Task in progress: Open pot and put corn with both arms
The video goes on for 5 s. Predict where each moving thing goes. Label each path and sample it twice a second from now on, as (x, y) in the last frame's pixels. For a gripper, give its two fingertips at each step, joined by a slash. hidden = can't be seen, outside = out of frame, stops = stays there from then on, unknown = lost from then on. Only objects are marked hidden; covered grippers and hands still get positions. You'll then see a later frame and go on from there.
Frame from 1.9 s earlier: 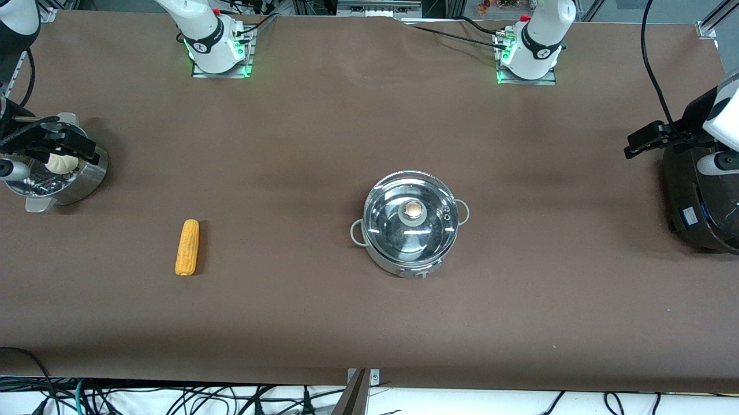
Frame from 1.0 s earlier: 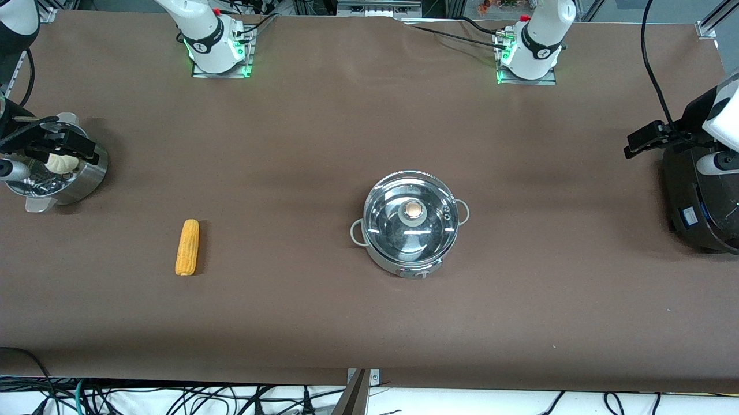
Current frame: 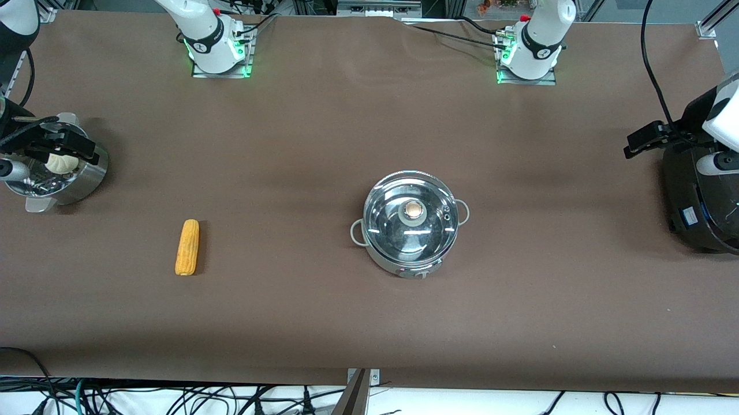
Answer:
yellow corn cob: (187, 247) (187, 247) (187, 247) (187, 247) (187, 247) (187, 247) (187, 247) (188, 247) (189, 247) (184, 245) (169, 236)
robot's left gripper: (627, 153)/(672, 149) (627, 153)/(672, 150) (626, 154)/(672, 150) (616, 163)/(659, 159) (589, 163)/(630, 162) (506, 174)/(545, 171) (438, 200)/(474, 192) (405, 205)/(439, 195) (396, 212)/(430, 202) (396, 214)/(428, 205) (401, 214)/(422, 208)
robot's right gripper: (49, 159)/(94, 161) (49, 159)/(94, 161) (48, 159)/(94, 161) (55, 171)/(98, 174) (90, 212)/(128, 214) (131, 240)/(165, 240) (152, 255)/(184, 255) (165, 259)/(196, 259) (182, 259)/(198, 258) (177, 257)/(191, 257) (163, 249)/(174, 249)

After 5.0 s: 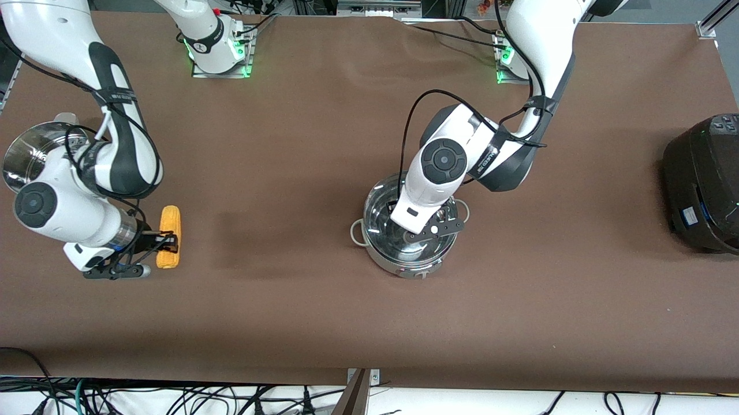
yellow corn cob: (169, 236) (148, 224) (180, 216) (249, 213) (318, 210) (374, 210) (393, 214) (401, 219) (402, 233) stops
glass pot lid with knob: (411, 216) (412, 215) (427, 212) (482, 208) (537, 205) (572, 207) (561, 223) (551, 239) (552, 244) stops
robot's left gripper: (401, 214)/(422, 208) (403, 214)/(421, 209) (418, 208)/(437, 203) (490, 211)/(511, 210) (561, 197)/(582, 198) (573, 202)/(592, 203) (557, 219)/(574, 220) (551, 237)/(567, 238) (551, 241)/(572, 243) (571, 233)/(605, 235) (609, 191)/(649, 190)
robot's right gripper: (163, 249)/(174, 249) (141, 238)/(153, 238) (175, 230)/(187, 230) (237, 226)/(250, 226) (318, 221)/(330, 222) (373, 225)/(385, 226) (388, 225)/(400, 225) (394, 223)/(409, 223) (378, 225)/(412, 225) (314, 229)/(353, 227) (212, 224)/(255, 219)

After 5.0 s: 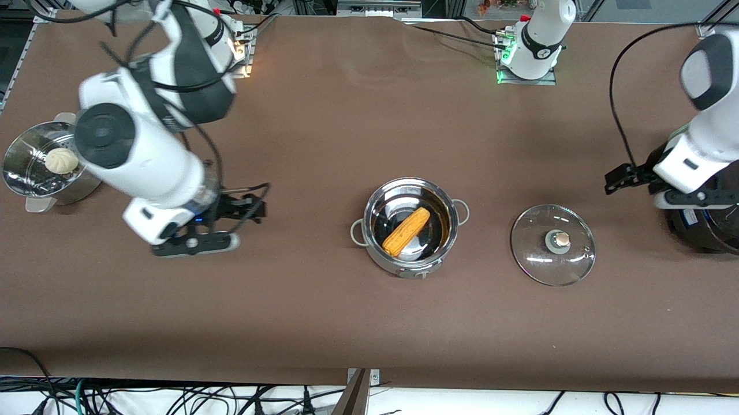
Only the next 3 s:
robot's left gripper: (609, 191)/(649, 190) (650, 162)/(698, 159) (654, 155)/(704, 151) (647, 153)/(697, 150) (648, 153)/(698, 151) (638, 150)/(689, 149) (639, 150)/(689, 149)
robot's right gripper: (212, 224)/(255, 219) (123, 217)/(167, 214) (58, 204)/(103, 208) (41, 187)/(90, 191) (56, 141)/(106, 144) (58, 139)/(106, 140) (57, 145)/(105, 146)

